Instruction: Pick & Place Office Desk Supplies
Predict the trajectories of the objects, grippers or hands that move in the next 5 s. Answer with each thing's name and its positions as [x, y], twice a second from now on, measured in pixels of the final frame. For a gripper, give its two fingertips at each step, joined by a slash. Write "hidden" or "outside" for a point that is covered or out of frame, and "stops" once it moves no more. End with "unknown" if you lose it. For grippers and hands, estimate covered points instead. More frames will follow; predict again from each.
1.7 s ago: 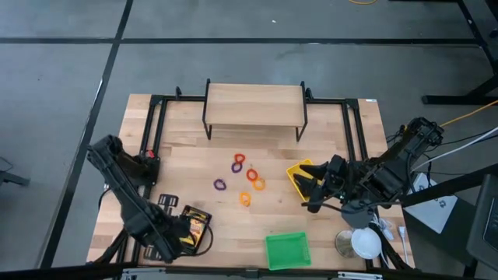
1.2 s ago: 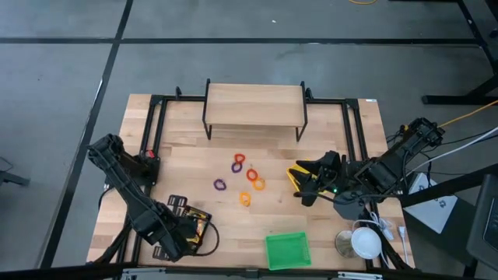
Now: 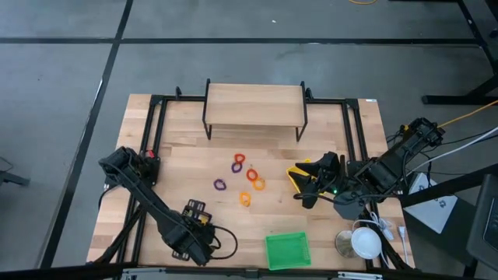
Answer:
robot's left gripper: [200, 222]/[200, 222] [192, 224]/[192, 224] [192, 227]/[191, 232] [221, 212]/[222, 224] [240, 200]/[238, 208] [222, 179]/[221, 185] [220, 179]/[219, 184] [224, 167]/[225, 173] [219, 171]/[221, 177] [219, 171]/[221, 177] [220, 177]/[221, 180]
robot's right gripper: [289, 172]/[296, 164] [289, 173]/[296, 165] [289, 173]/[296, 165] [281, 179]/[285, 170] [262, 194]/[255, 182] [314, 148]/[311, 139] [307, 149]/[307, 143] [309, 143]/[312, 136] [317, 153]/[315, 144] [319, 155]/[316, 146] [318, 150]/[318, 141]

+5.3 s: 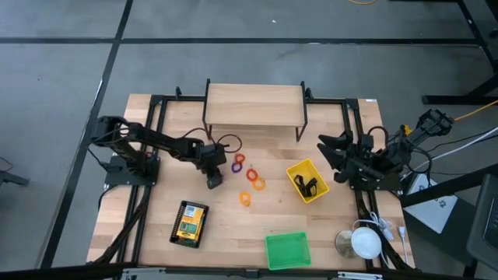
purple hair tie: [219, 180] [237, 180] [262, 187] [280, 208] [287, 228] [292, 242] [291, 252] stops
robot's left gripper: [221, 181]/[221, 181] [237, 176]/[237, 176] [267, 182]/[267, 182] [285, 213]/[285, 213] [290, 243]/[290, 243] [290, 263]/[290, 264] [291, 257]/[287, 264] [282, 211]/[278, 219] [259, 204]/[258, 210] [266, 203]/[265, 209] [260, 203]/[260, 209]
robot's right gripper: [318, 145]/[319, 137] [328, 155]/[325, 145] [325, 164]/[323, 156] [329, 164]/[326, 157] [330, 166]/[327, 158] [328, 166]/[325, 159] [328, 167]/[325, 159] [329, 170]/[325, 162] [330, 189]/[325, 178] [351, 193]/[342, 182] [362, 192]/[352, 180]

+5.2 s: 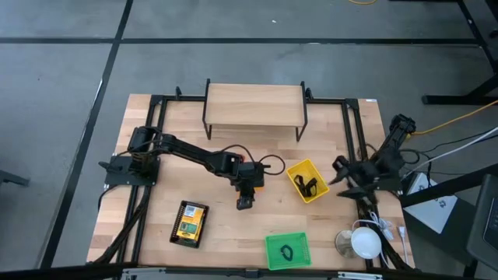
orange hair tie: [245, 199] [245, 199] [246, 199] [249, 199] [275, 196] [284, 208] [281, 230] [279, 254] [287, 251] [291, 250] [292, 250]
robot's left gripper: [256, 199]/[256, 206] [250, 193]/[249, 200] [247, 198]/[246, 204] [247, 206]/[247, 206] [284, 199]/[284, 199] [287, 216]/[287, 216] [285, 238]/[285, 238] [280, 265]/[280, 265] [289, 257]/[288, 258] [295, 250]/[290, 257] [299, 177]/[297, 185]
robot's right gripper: [339, 195]/[332, 184] [330, 197]/[324, 187] [330, 197]/[324, 187] [330, 197]/[324, 187] [330, 198]/[324, 187] [330, 198]/[324, 187] [326, 199]/[321, 189] stops

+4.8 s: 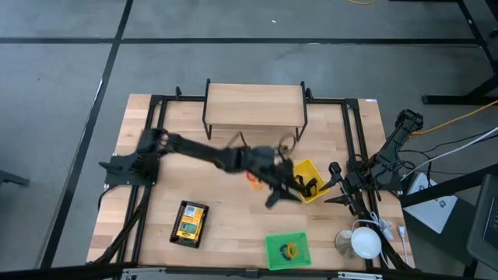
robot's left gripper: [304, 208]/[300, 216] [281, 137]/[281, 146] [254, 116]/[256, 124] [248, 132]/[251, 139] [223, 136]/[225, 141] [207, 135]/[209, 139] [211, 140]/[212, 144] stops
robot's right gripper: [324, 201]/[319, 191] [321, 194]/[318, 183] [337, 157]/[334, 147] [301, 135]/[303, 126] [269, 126]/[278, 119] [253, 157]/[261, 152] [255, 172]/[262, 168] [259, 186]/[267, 181] [260, 183]/[267, 178] stops

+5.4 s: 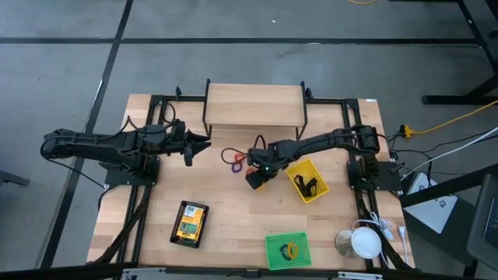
orange hair tie: [258, 184] [255, 187] [265, 206] [278, 227] [292, 249] [292, 248] [294, 245] stops
red hair tie: [251, 173] [249, 175] [248, 176] [248, 176] [248, 176] [248, 176] [248, 176] [250, 175] [255, 174] [260, 172] [263, 172]
robot's left gripper: [210, 141]/[211, 146] [210, 141]/[211, 145] [211, 146]/[212, 151] [211, 149]/[211, 154] [216, 152]/[217, 157] [227, 156]/[227, 161] [238, 169]/[238, 176] [253, 175]/[253, 181] [250, 174]/[249, 180] [251, 182]/[251, 183] [262, 162]/[262, 162]
robot's right gripper: [262, 180]/[262, 180] [251, 173]/[251, 172] [268, 207]/[269, 207] [287, 236]/[287, 235] [301, 241]/[301, 241] [297, 246]/[304, 241] [281, 222]/[289, 218] [276, 213]/[284, 210] [275, 212]/[283, 209] [273, 208]/[281, 205] [270, 201]/[278, 199]

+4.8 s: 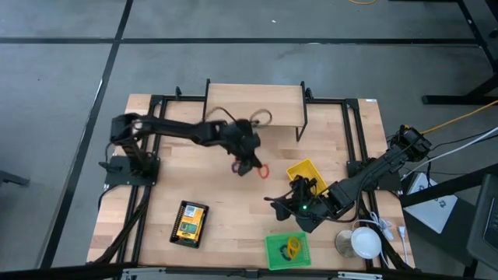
red hair tie: [263, 171] [262, 173] [265, 177] [266, 180] [264, 182] [265, 194] [275, 227] [289, 241] [292, 244] stops
robot's left gripper: [263, 171]/[263, 171] [261, 170]/[261, 170] [263, 177]/[263, 177] [264, 176]/[264, 176] [261, 161]/[260, 164] [257, 151]/[256, 157] [255, 132]/[254, 137] [242, 123]/[241, 129] [234, 139]/[232, 146] [233, 146]/[232, 154] [233, 147]/[232, 156]
robot's right gripper: [271, 204]/[279, 202] [268, 185]/[275, 184] [268, 180]/[274, 179] [264, 178]/[266, 178] [265, 178]/[265, 178] [264, 192]/[264, 192] [274, 224]/[274, 224] [287, 240]/[288, 240] [293, 243]/[293, 243] [294, 242]/[294, 242] [293, 249]/[296, 247]

